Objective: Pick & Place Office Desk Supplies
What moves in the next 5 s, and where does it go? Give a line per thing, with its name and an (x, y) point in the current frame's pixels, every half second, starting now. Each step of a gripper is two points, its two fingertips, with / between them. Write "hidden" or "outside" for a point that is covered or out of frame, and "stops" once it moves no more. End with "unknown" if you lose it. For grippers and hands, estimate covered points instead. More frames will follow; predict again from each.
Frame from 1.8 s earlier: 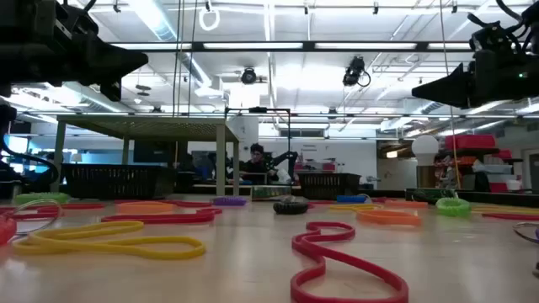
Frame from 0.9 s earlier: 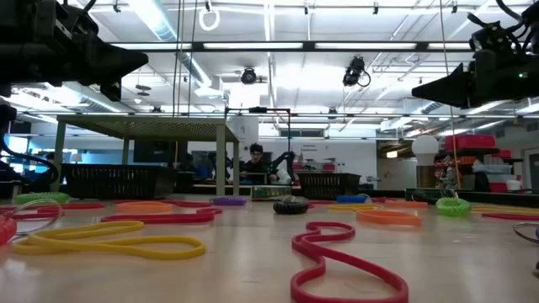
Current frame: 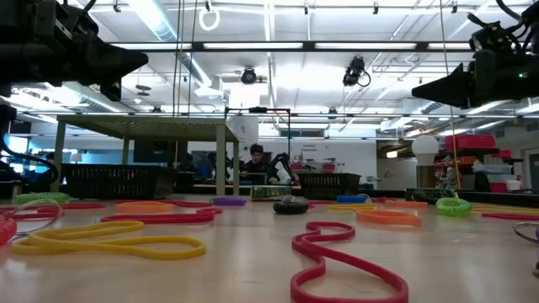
robot's left gripper: (147, 59)/(147, 59) (147, 59)/(147, 59) (147, 51)/(147, 50) (142, 28)/(142, 27) (141, 31)/(141, 30) (145, 9)/(144, 9) (198, 21)/(198, 20) (164, 57)/(164, 55) (128, 121)/(122, 121) (126, 153)/(120, 158) (120, 170)/(115, 175)
robot's right gripper: (413, 93)/(413, 94) (413, 93)/(413, 94) (413, 93)/(413, 94) (413, 81)/(413, 83) (414, 67)/(414, 69) (418, 49)/(418, 51) (418, 47)/(418, 49) (419, 46)/(419, 47) (419, 45)/(419, 47) (420, 42)/(420, 43) (421, 39)/(421, 41)

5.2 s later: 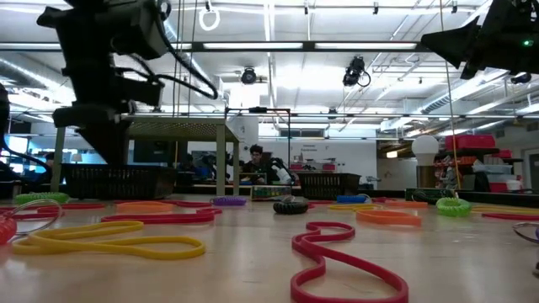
black slotted plastic basket: (118, 182) (124, 160) (88, 159) (91, 168) (93, 178) stops
robot's left gripper: (124, 166)/(122, 168) (147, 120)/(147, 120) (117, 119)/(117, 119) (116, 108)/(116, 108) (134, 137)/(137, 138) (98, 115)/(86, 115) (103, 104)/(102, 103) (72, 134)/(65, 132) (53, 155)/(22, 152) (70, 143)/(51, 141) (72, 141)/(64, 140)
robot's right gripper: (421, 39)/(421, 41) (422, 37)/(422, 38) (422, 36)/(422, 38) (424, 33)/(424, 35) (424, 31)/(424, 33) (424, 31)/(424, 33) (410, 65)/(410, 65) (401, 60)/(401, 60) (393, 81)/(393, 81) (391, 86)/(391, 86) (391, 86)/(391, 86)

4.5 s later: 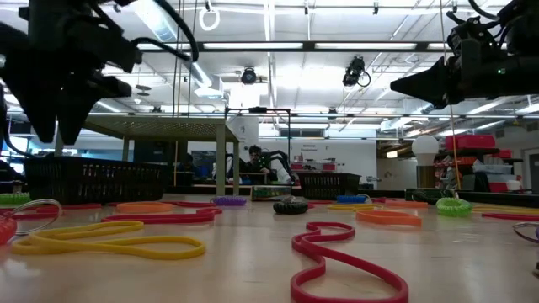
black slotted plastic basket: (95, 179) (95, 179) (95, 179) (95, 179) (95, 179) (115, 152) (192, 54) (199, 27) (162, 37) (169, 57) (152, 82)
robot's left gripper: (70, 143)/(51, 141) (72, 141)/(64, 140) (59, 148)/(39, 146) (80, 147)/(54, 148) (62, 167)/(31, 170) (57, 156)/(55, 156) (187, 14)/(187, 14) (199, 14)/(199, 14) (156, 31)/(156, 31) (165, 55)/(165, 55) (142, 76)/(142, 76)

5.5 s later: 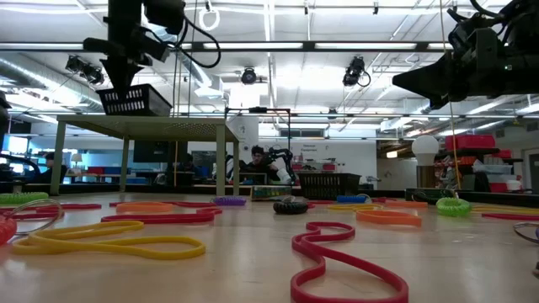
black slotted plastic basket: (134, 102) (121, 102) (114, 102) stops
robot's left gripper: (121, 98)/(120, 98) (110, 98)/(110, 98) (104, 97)/(103, 97) (105, 97)/(101, 97) (106, 92)/(104, 92) (123, 94)/(125, 95) (108, 107)/(108, 107) (91, 101)/(91, 101) (110, 93)/(111, 93) (126, 100)/(126, 100) (107, 97)/(107, 97)

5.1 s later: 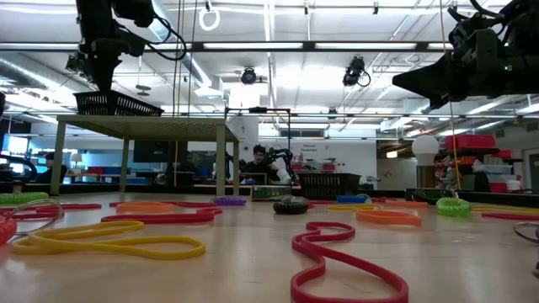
robot's left gripper: (108, 95)/(108, 95) (157, 104)/(158, 104) (155, 113)/(155, 113) (187, 74)/(187, 74) (237, 74)/(237, 73) (252, 55)/(252, 54) stops
robot's right gripper: (393, 81)/(393, 81) (393, 80)/(393, 80) (393, 80)/(393, 80) (392, 81)/(392, 81) (391, 83)/(391, 83) (425, 119)/(425, 119) (514, 121)/(504, 127) outside outside outside outside

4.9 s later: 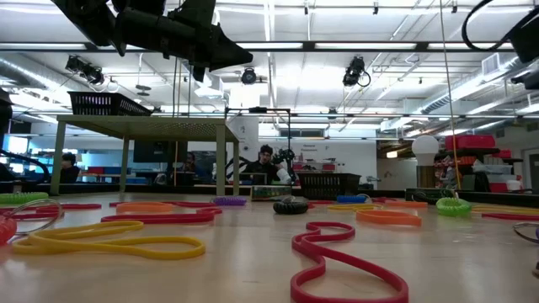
black slotted plastic basket: hidden hidden hidden (536, 74) (355, 52) (244, 153) (229, 176) stops
robot's right gripper: outside outside outside outside (351, 98)/(352, 99) (276, 159)/(277, 159) (269, 158)/(274, 162) (333, 94)/(333, 95) (359, 62)/(359, 64) (379, 48)/(378, 49) (388, 44)/(388, 45)

